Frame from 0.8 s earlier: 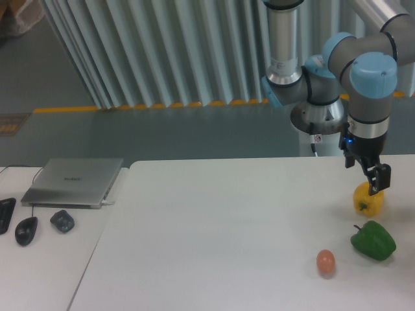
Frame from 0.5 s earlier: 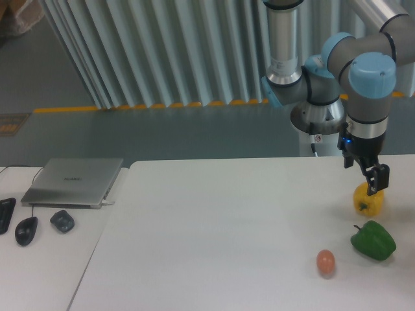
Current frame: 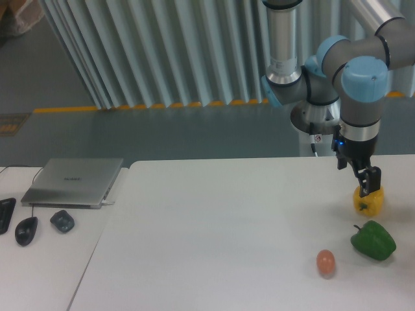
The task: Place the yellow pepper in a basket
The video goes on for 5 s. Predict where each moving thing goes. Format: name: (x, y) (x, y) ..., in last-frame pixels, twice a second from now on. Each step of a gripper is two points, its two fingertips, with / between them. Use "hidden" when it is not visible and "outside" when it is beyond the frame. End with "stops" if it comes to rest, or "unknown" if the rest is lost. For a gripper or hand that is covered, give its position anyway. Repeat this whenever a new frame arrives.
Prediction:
gripper: (363, 195)/(342, 170) (361, 200)/(340, 177) (360, 208)/(333, 189) (393, 199)/(359, 186) (387, 197)/(353, 184) (388, 200)/(355, 187) (386, 203)/(354, 190) (382, 204)/(361, 195) (383, 196)/(367, 189) (397, 190)/(381, 183) outside

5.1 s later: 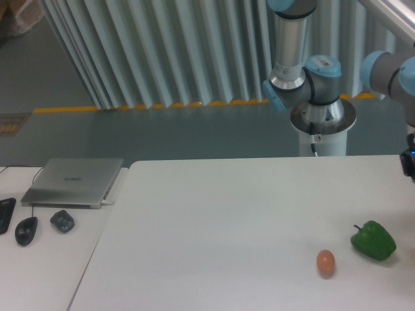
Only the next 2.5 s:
gripper: outside outside outside outside outside (398, 211)/(370, 188)

